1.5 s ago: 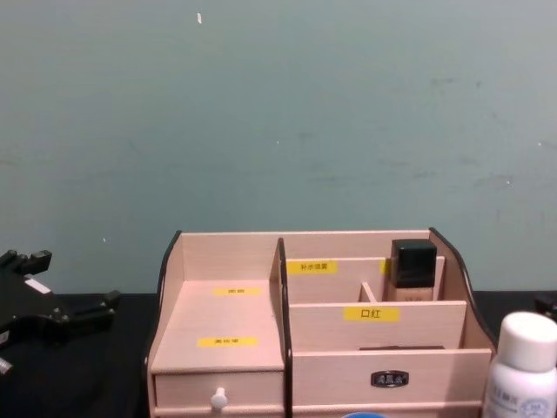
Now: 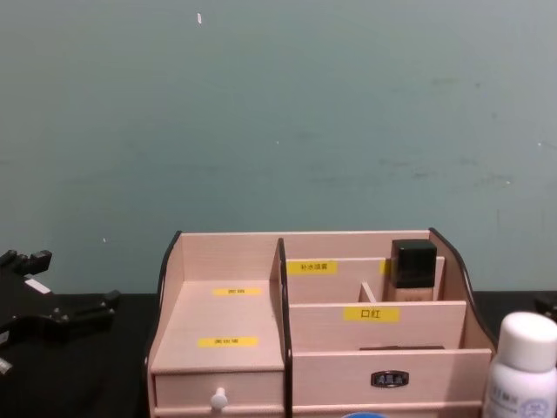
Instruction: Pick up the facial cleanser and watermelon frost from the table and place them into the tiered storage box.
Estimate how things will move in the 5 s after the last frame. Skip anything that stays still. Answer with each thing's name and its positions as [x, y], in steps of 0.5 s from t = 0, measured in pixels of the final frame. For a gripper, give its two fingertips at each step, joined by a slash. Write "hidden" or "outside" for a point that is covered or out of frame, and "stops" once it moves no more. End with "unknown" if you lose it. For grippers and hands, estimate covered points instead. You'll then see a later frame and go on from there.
robot's right gripper: [544, 304]/outside [541, 307]/outside [540, 259]/outside [546, 236]/outside [522, 355]/outside [509, 405]/outside [490, 406]/[546, 366] [470, 399]/[526, 360] [471, 398]/[524, 362] [481, 389]/[515, 367] [482, 388]/[515, 366]

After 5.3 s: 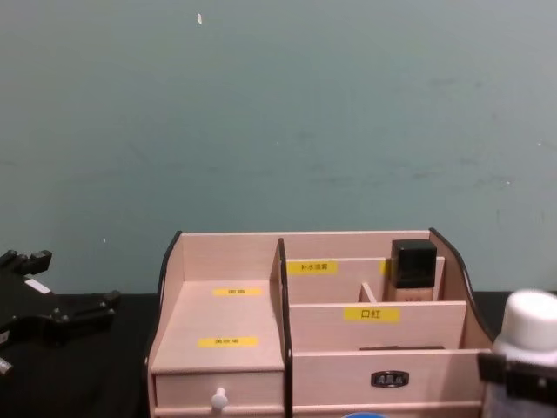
white spray bottle: [521, 386] [498, 286] [439, 253] [381, 220] [354, 210] [347, 216] [338, 245] [339, 273] [337, 271] stops
robot's right gripper: [486, 370]/[520, 348] [464, 256]/[499, 239] [384, 186]/[419, 174] [339, 177]/[372, 165] [326, 184]/[359, 173] [321, 189]/[354, 178] [312, 219]/[344, 207] [313, 250]/[343, 238] [310, 252]/[345, 238] [306, 216]/[359, 195] [322, 234]/[378, 203]

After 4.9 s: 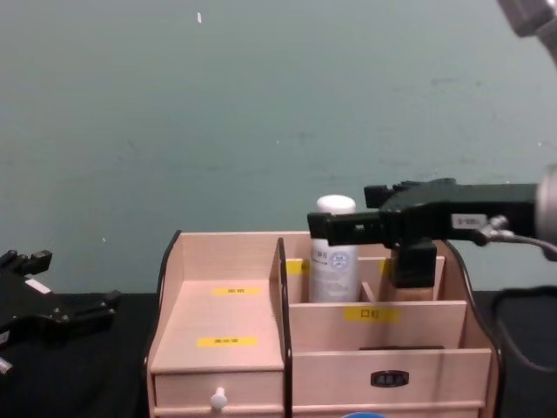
robot's right gripper: [315, 225]/[370, 196] [357, 323]/[421, 282] outside outside outside outside/[403, 416] outside outside/[401, 416] outside/[403, 414] outside outside

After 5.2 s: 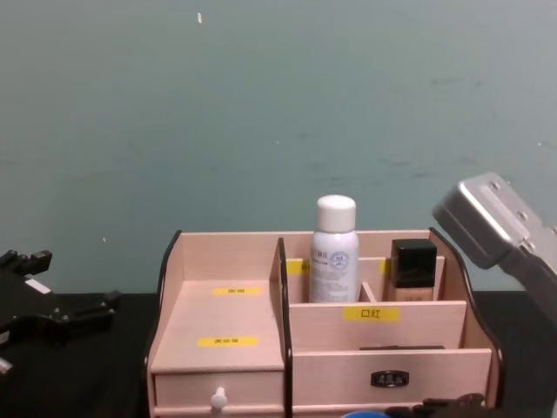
frosted cream jar with blue lid: [365, 416] [315, 380] [265, 343] [226, 310] [231, 291] [233, 282] [230, 292] [228, 298] stops
robot's right gripper: outside [308, 393]/[356, 356] [223, 334]/[276, 298] [203, 296]/[252, 267] [215, 267]/[261, 243] [210, 275]/[254, 250] [206, 277]/[260, 248] [203, 258]/[266, 226] [249, 171]/[319, 141] [434, 113]/[512, 85] [548, 176]/outside

